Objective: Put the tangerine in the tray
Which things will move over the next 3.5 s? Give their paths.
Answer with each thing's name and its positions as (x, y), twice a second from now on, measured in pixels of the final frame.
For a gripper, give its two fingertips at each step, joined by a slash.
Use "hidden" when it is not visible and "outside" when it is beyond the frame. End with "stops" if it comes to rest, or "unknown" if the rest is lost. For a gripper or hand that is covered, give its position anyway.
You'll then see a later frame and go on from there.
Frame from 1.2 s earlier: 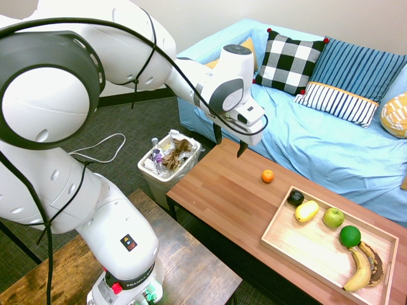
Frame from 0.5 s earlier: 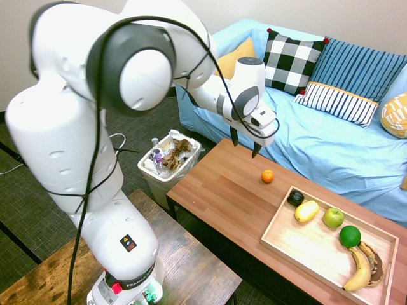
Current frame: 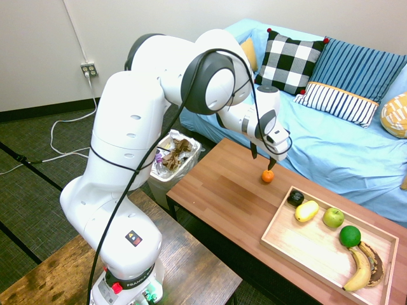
orange tangerine: (268, 176) (268, 176) (268, 176) (268, 175) (283, 182) (320, 216) (316, 227) (312, 238)
gripper: (270, 170)/(257, 159) (275, 179)/(264, 168) (274, 183)/(262, 172) (273, 182)/(265, 174) (287, 174)/(281, 169) (325, 228)/(318, 219) (313, 248)/(308, 239) (314, 249)/(309, 240)

